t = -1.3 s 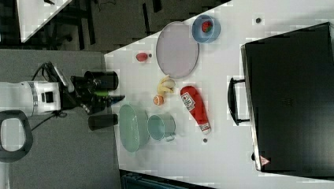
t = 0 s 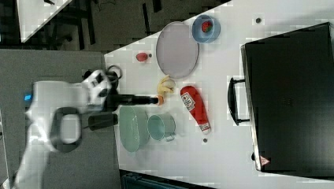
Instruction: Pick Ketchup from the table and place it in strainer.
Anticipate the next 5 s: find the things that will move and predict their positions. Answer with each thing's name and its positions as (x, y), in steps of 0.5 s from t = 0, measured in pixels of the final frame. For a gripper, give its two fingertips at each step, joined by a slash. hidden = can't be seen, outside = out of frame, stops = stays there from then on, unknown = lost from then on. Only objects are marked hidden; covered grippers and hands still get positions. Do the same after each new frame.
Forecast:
red ketchup bottle: (195, 108) (195, 108) (195, 108) (195, 108) (194, 107) (165, 109) (136, 111) (112, 114) (116, 120) (120, 126) (124, 127)
robot gripper: (158, 100)/(146, 100) (177, 99)/(162, 104) (190, 100)/(175, 108) (202, 103)/(187, 112) (204, 108)/(190, 112) (176, 111)/(162, 116) (149, 114)/(133, 120) (125, 117)/(108, 124) (126, 124)/(112, 128) (125, 130)/(112, 130) (113, 130)/(102, 123)

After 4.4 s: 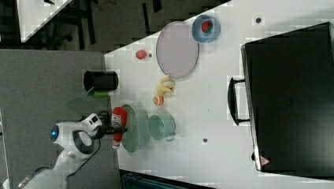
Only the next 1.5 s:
red ketchup bottle: (119, 126) (123, 127) (128, 128) (132, 129)
robot gripper: (127, 129)/(114, 132) (115, 130)/(104, 125) (103, 130)/(93, 117) (91, 130)/(83, 110)

